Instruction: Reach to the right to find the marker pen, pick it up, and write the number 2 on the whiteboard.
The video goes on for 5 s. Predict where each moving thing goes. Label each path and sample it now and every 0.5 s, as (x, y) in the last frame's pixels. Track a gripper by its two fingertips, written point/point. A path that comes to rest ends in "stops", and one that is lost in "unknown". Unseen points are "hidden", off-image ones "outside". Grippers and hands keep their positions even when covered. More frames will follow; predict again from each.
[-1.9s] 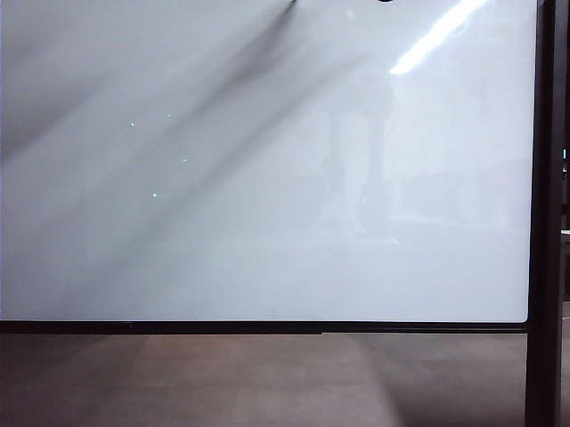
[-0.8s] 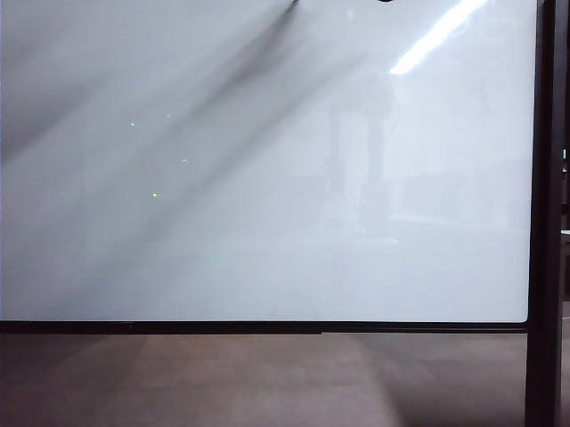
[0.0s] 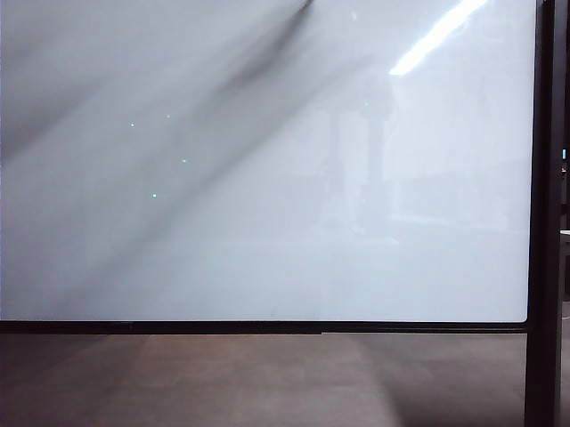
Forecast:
marker pen: hidden hidden (345, 5) (339, 2) (331, 4) (331, 4) (334, 4) (332, 6) (330, 7) (330, 7) (334, 9)
black robot gripper: outside outside (338, 7)/(353, 12) outside (324, 6)/(339, 12) (327, 4)/(342, 9) (329, 4)/(344, 9) (327, 6)/(342, 11) stops

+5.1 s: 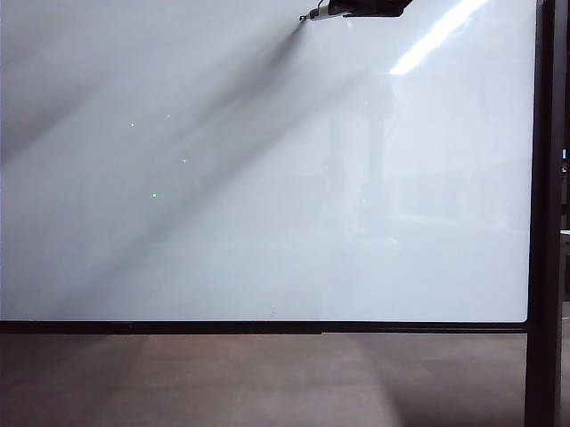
marker pen: (335, 10) (343, 9) hidden (330, 6) (329, 8) (329, 10) (330, 11) (330, 18) (330, 26) (330, 30) (333, 30)
black robot gripper: (329, 11)/(344, 16) (337, 9)/(352, 14) outside (329, 6)/(344, 12) (326, 8)/(341, 14) (326, 10)/(340, 15) (326, 10)/(340, 15) (325, 18)/(340, 23) (325, 25)/(340, 31) (326, 29)/(341, 34) (329, 30)/(344, 35)

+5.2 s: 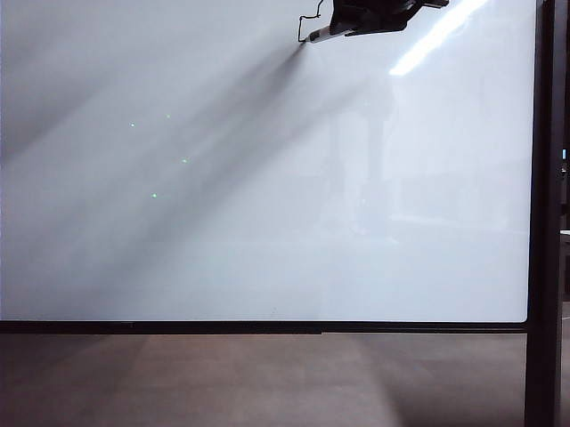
marker pen: (335, 30) (341, 30) (346, 31) (353, 25) (363, 8) hidden hidden hidden hidden (557, 28) (565, 50)
black robot gripper: (330, 30)/(346, 36) (337, 31)/(352, 37) (341, 33)/(355, 38) (347, 27)/(362, 31) (358, 8)/(373, 13) outside outside outside outside outside outside

